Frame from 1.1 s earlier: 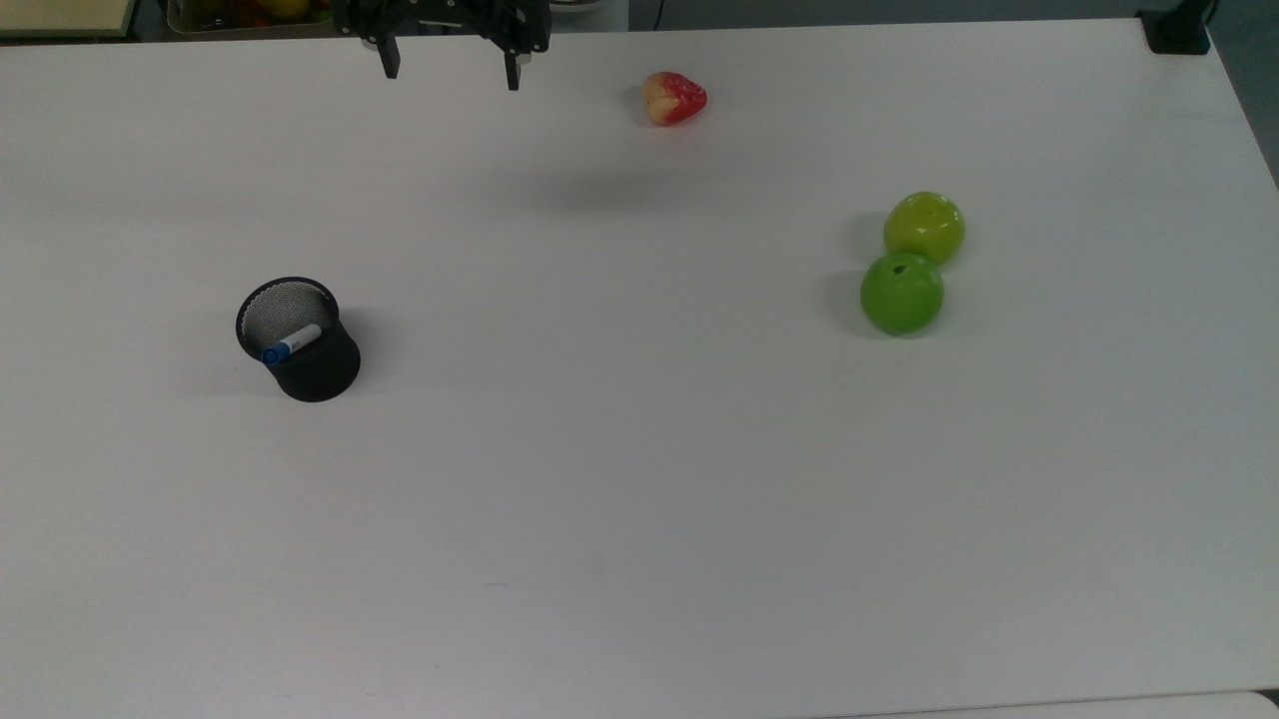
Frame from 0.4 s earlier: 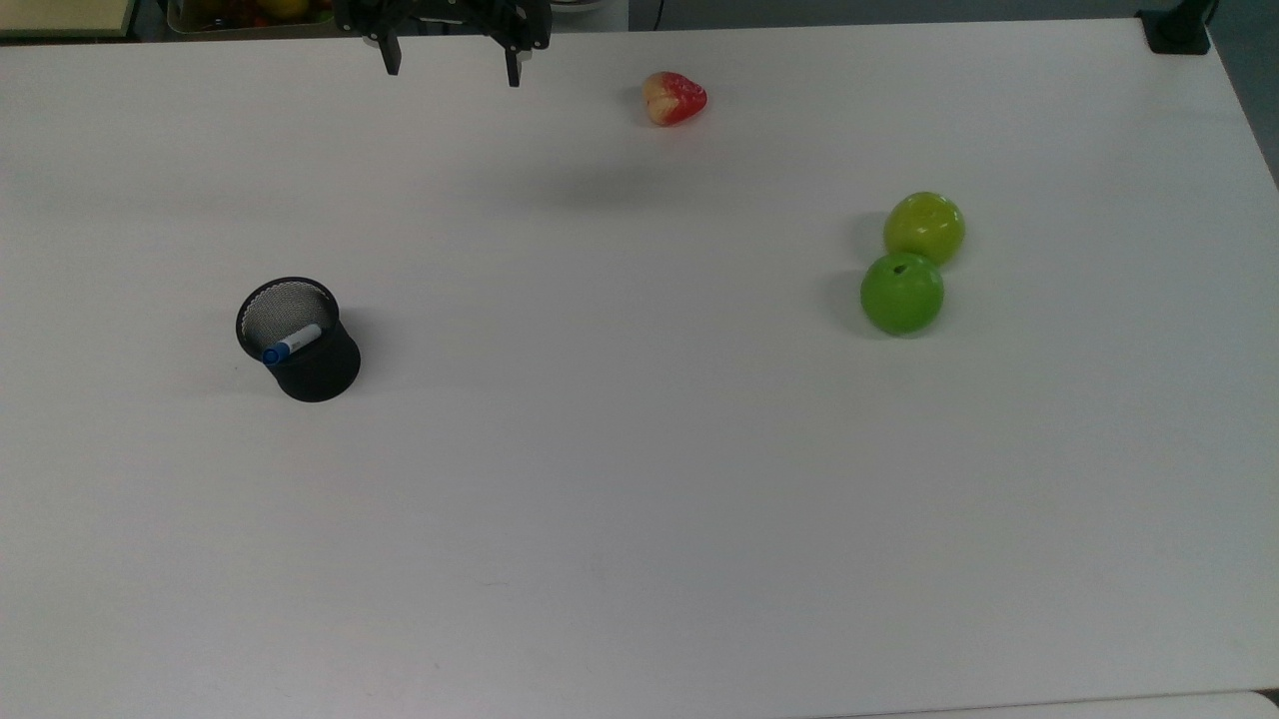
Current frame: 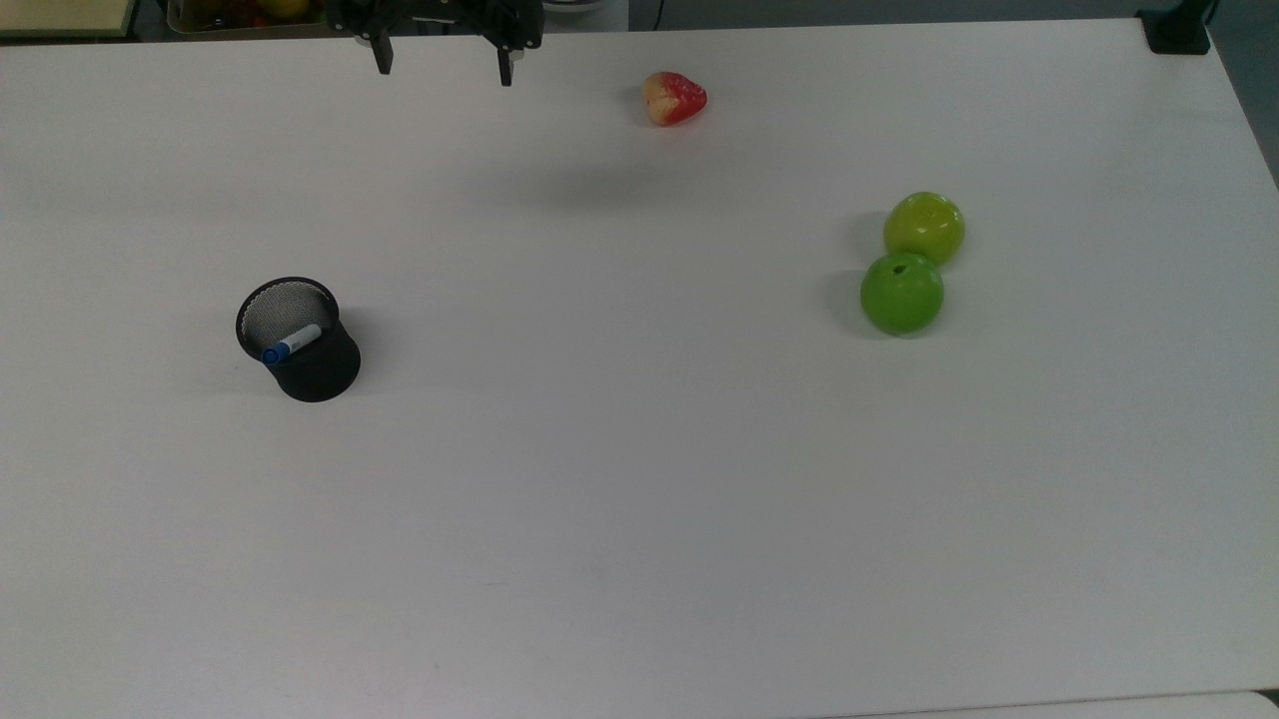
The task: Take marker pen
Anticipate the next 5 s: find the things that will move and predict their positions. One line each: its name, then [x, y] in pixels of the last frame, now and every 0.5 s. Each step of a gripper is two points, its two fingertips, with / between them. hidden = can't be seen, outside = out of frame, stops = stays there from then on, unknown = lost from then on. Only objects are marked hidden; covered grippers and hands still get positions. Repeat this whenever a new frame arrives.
blue and white marker pen: [298, 342] [298, 342] [298, 342] [298, 342] [298, 342] [298, 342] [298, 342] [302, 344] [298, 343] [257, 295] [279, 246]
gripper: [391, 69]/[500, 80] [285, 54]/[394, 67] [193, 68]/[304, 86] [178, 143]/[289, 162] [199, 267]/[302, 285] [215, 328]/[310, 344] [259, 358]/[308, 366] [275, 363]/[294, 366] [272, 363]/[291, 366] [232, 321]/[253, 325] [186, 244]/[209, 249]

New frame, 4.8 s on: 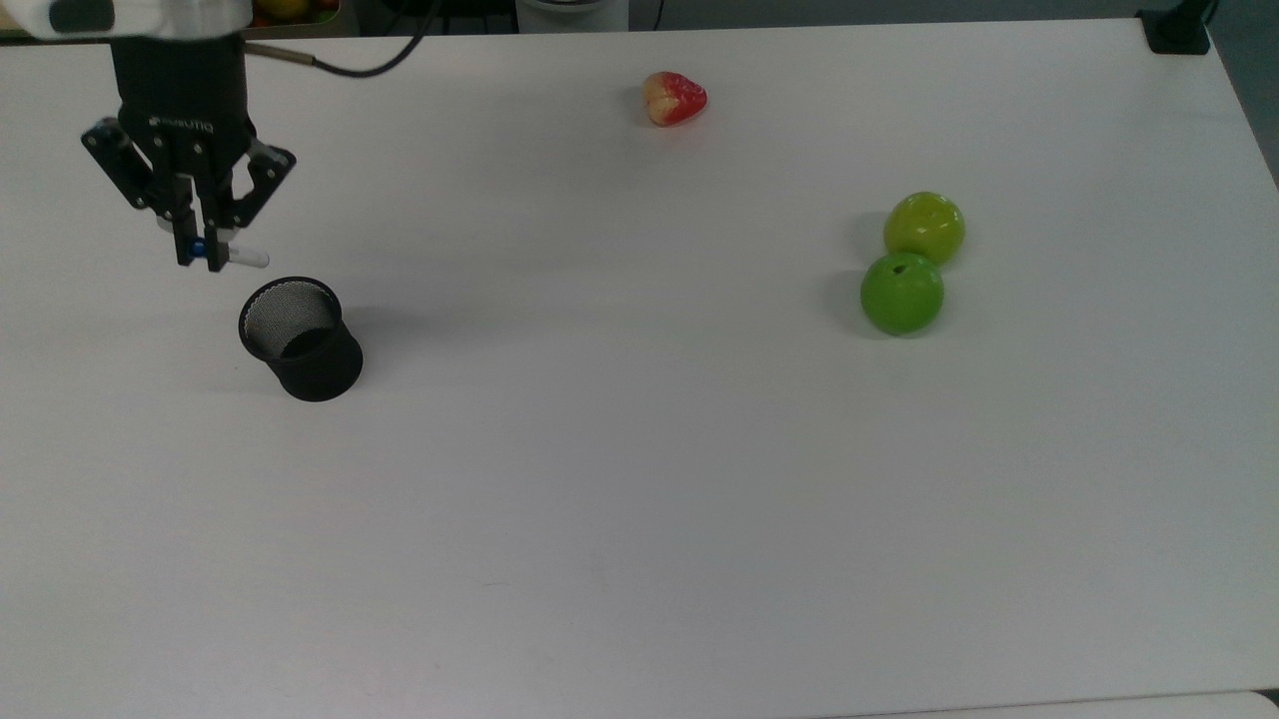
blue and white marker pen: [230, 254] [337, 237] [464, 197] [541, 180] [570, 212] [579, 249] [587, 274] [601, 280] [596, 280] stops
gripper: [195, 263]/[218, 268] [246, 251]/[269, 255] [442, 220]/[463, 221] [540, 214]/[559, 213] [557, 246]/[575, 245] [569, 291]/[586, 290] [554, 293]/[604, 291] [532, 290]/[620, 286] [532, 291]/[621, 287] [489, 206]/[588, 215] [432, 65]/[540, 84]

